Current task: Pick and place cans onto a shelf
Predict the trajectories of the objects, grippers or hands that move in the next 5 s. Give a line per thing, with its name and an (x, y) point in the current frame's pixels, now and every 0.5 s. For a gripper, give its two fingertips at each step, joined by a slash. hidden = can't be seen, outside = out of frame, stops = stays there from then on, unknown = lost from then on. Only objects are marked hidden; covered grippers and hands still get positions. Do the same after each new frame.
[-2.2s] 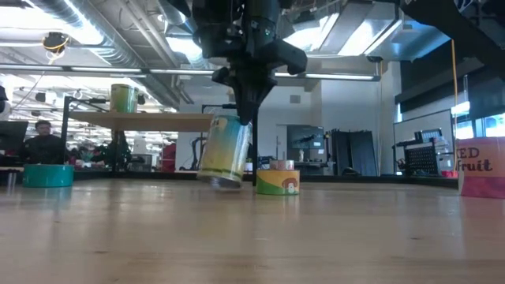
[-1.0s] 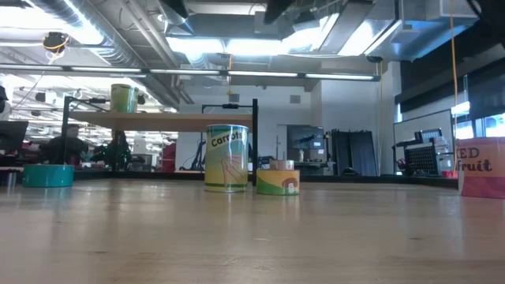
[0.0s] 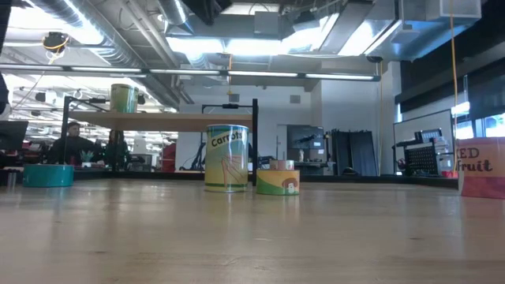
carrots can: (227, 158) (227, 158) (227, 158) (227, 158) (229, 158) (232, 137) (234, 110) (235, 82) (230, 53) (213, 76) (198, 95)
robot's left gripper: (211, 23)/(206, 19) (229, 75)/(224, 71) (234, 107)/(231, 104) (227, 127)/(225, 126) (229, 129)/(227, 128) (229, 130)/(229, 130) (215, 108)/(215, 108) (226, 39)/(226, 39) (229, 27)/(229, 27) (217, 55)/(217, 55) (202, 79)/(202, 79)

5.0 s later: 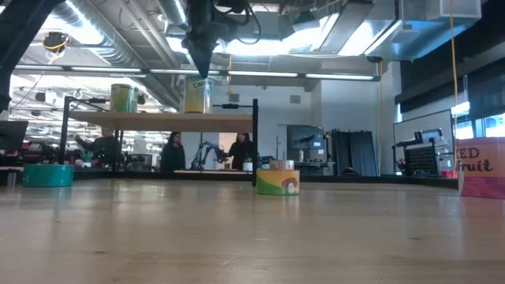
carrots can: (198, 95) (196, 95) (196, 95) (195, 95) (192, 96) (187, 99) (187, 99) (185, 99) (177, 99) (168, 100) (167, 100)
robot's left gripper: (202, 79)/(202, 79) (204, 77)/(205, 77) (221, 49)/(222, 49) (204, 85)/(204, 85) (196, 95)/(196, 95) (189, 98)/(189, 98) (211, 85)/(211, 85) (203, 89)/(203, 89) (192, 89)/(193, 89) (181, 90)/(181, 90) (178, 90)/(178, 90)

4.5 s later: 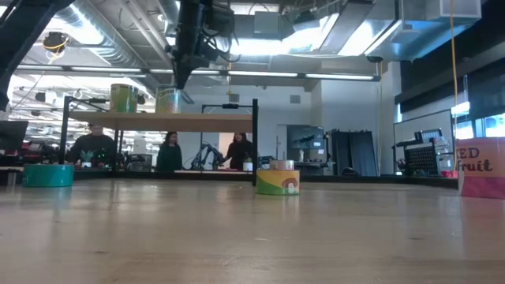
pink mixed fruit can: (484, 167) (484, 167) (484, 167) (484, 167) (484, 167) (484, 167) (484, 167) (484, 167) (484, 167) (484, 167) (470, 156)
robot's left gripper: (181, 90)/(181, 90) (178, 90)/(178, 90) (198, 80)/(198, 80) (226, 23)/(226, 23) outside outside outside outside outside stops
robot's right gripper: outside outside outside outside outside outside (464, 24)/(455, 35) (473, 72)/(472, 80) (493, 127)/(497, 130) (499, 155)/(502, 156) (487, 157)/(488, 157)

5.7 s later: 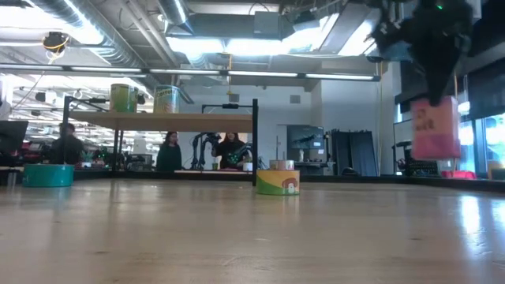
pink mixed fruit can: (435, 129) (388, 140) (341, 152) (303, 161) stops
robot's left gripper: outside outside outside outside outside outside outside outside (284, 4)/outside (302, 36)/(301, 31) (287, 89)/(284, 87)
robot's right gripper: (437, 110)/(437, 110) (362, 87)/(362, 87) (310, 96)/(310, 96) (303, 134)/(302, 135) (308, 128)/(304, 131) outside outside outside stops

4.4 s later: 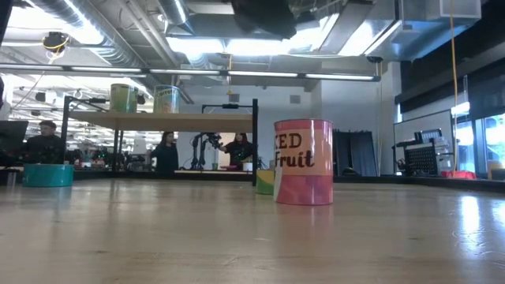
pink mixed fruit can: (304, 162) (304, 162) (303, 162) (297, 162) (291, 153) (283, 91) (270, 36) (228, 26) (186, 15) (131, 35) (103, 68)
robot's left gripper: (292, 28)/(291, 22) (289, 81)/(288, 79) (291, 108)/(288, 109) (294, 121)/(290, 123) (286, 139)/(284, 139) (292, 84)/(292, 84) outside outside outside (143, 21)/(144, 21) (121, 56)/(122, 56)

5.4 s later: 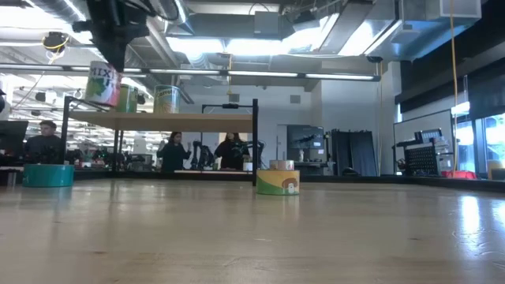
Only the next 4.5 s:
pink mixed fruit can: (103, 84) (115, 95) stops
robot's left gripper: (121, 73)/(121, 73) (128, 86)/(129, 86) (128, 87)/(130, 87) (127, 87)/(129, 87) (136, 68)/(138, 68) (170, 29)/(171, 27) (179, 3)/outside outside stops

